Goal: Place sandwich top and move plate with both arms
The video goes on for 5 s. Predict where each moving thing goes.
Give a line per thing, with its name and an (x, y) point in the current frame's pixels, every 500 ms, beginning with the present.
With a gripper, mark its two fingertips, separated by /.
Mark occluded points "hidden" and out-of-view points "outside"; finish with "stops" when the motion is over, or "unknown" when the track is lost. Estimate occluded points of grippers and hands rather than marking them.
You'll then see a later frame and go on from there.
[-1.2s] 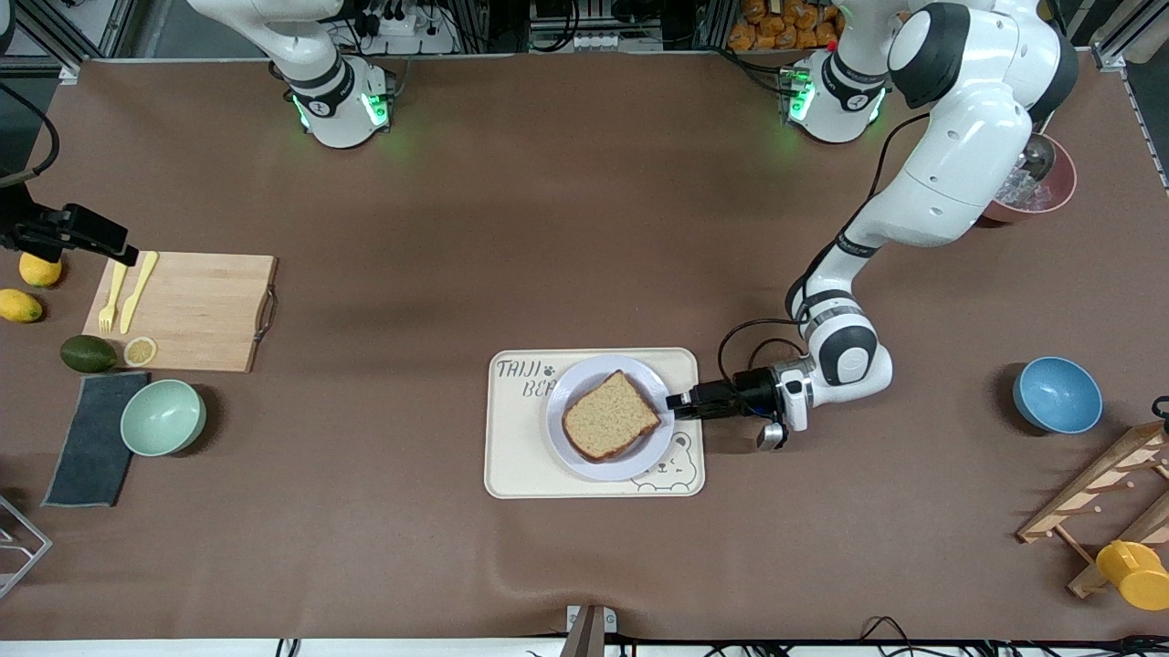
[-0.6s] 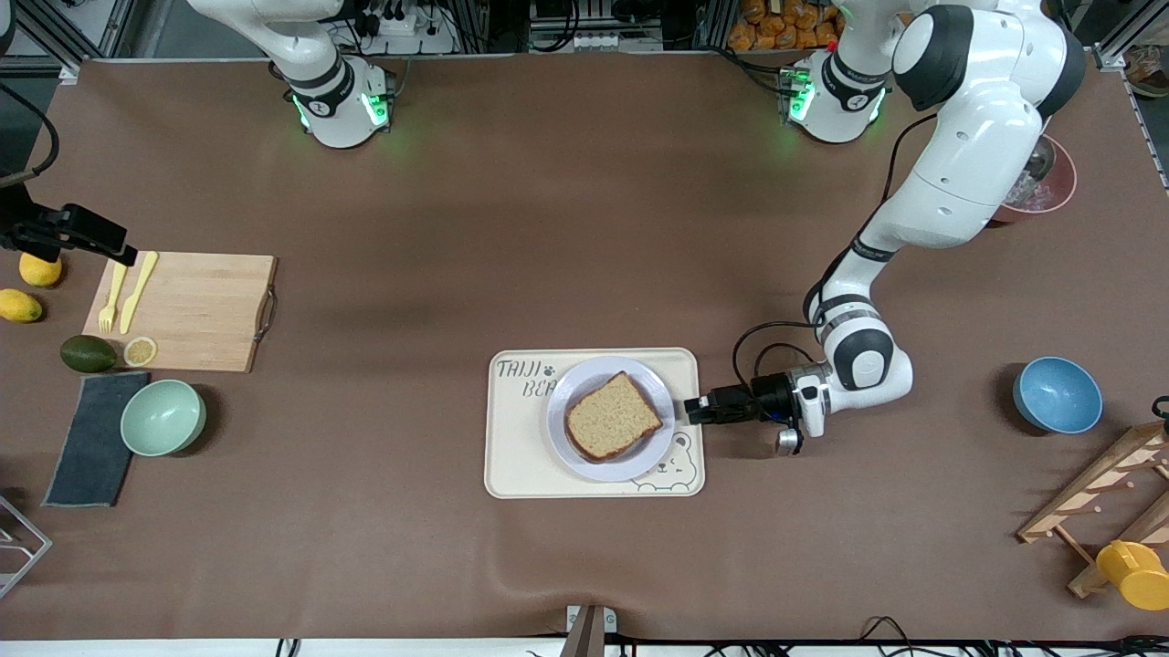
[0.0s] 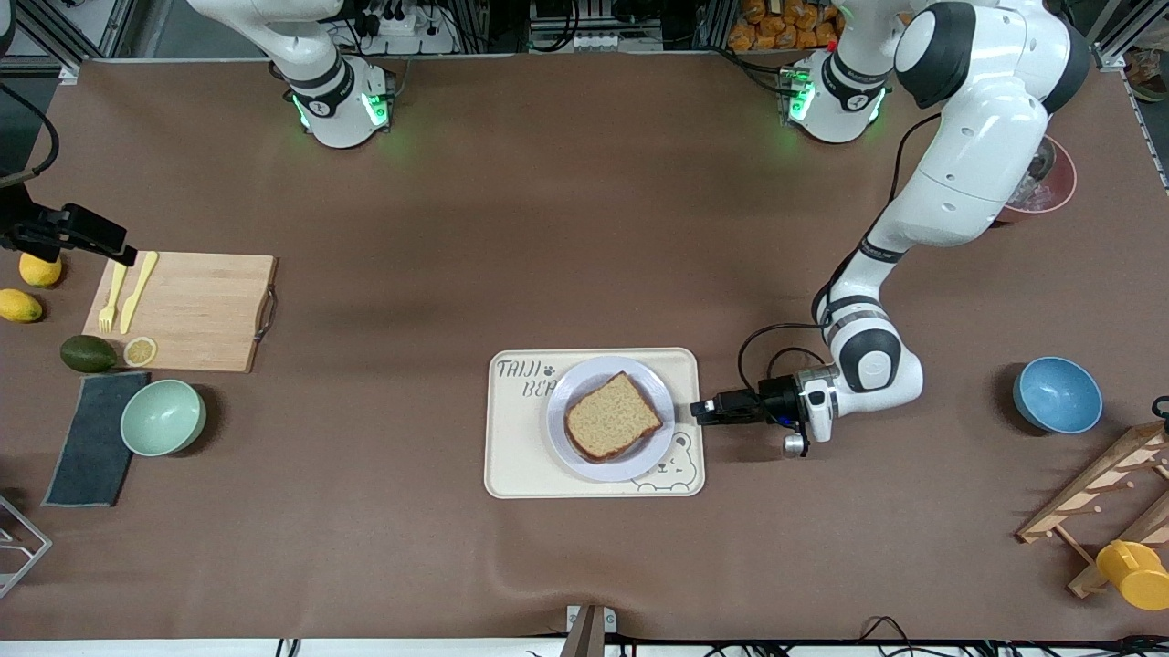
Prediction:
robot's left gripper: (692, 412)/(697, 419) (697, 416)/(703, 422) (707, 415)/(721, 419) (722, 420)/(746, 423) (745, 424)/(782, 428) (776, 424)/(819, 431) (837, 404)/(889, 411) (880, 375)/(941, 375) (901, 349)/(965, 346) (926, 322)/(996, 318) (944, 310)/(1016, 304)

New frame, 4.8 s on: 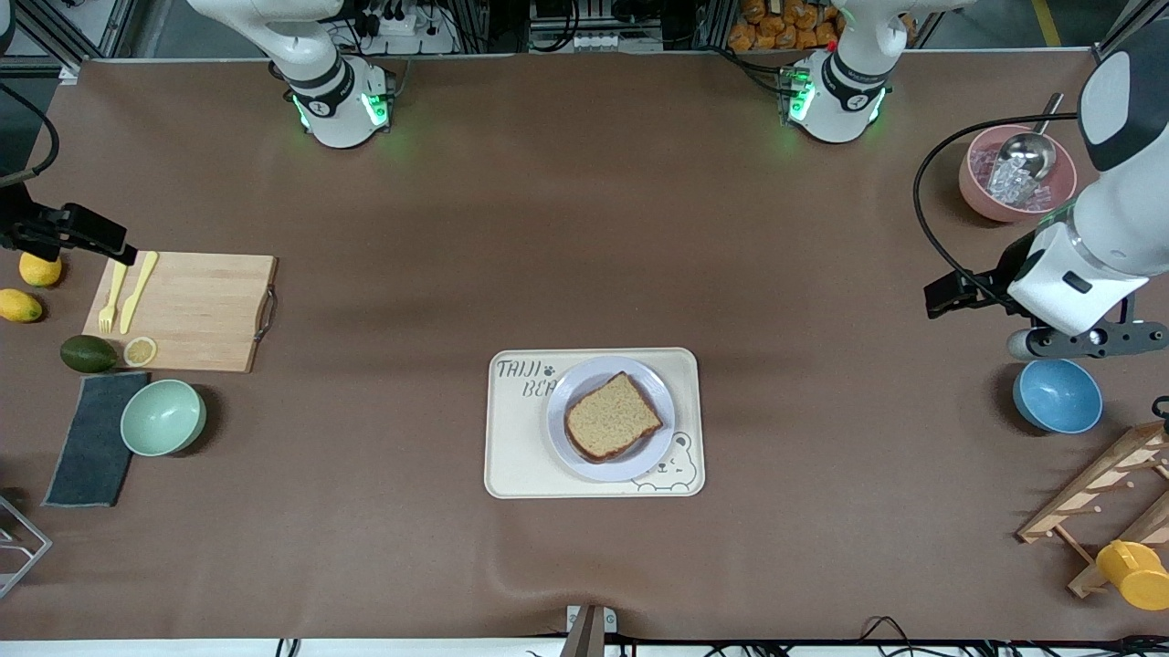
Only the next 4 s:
robot's left gripper: (933, 312)/(1004, 307) (953, 305)/(1026, 299) (959, 304)/(1032, 297) (958, 304)/(1031, 297) (958, 303)/(1031, 297) (995, 273)/(1071, 263) (1004, 249)/(1082, 238) (1006, 223)/(1085, 212) (990, 222)/(1068, 213)

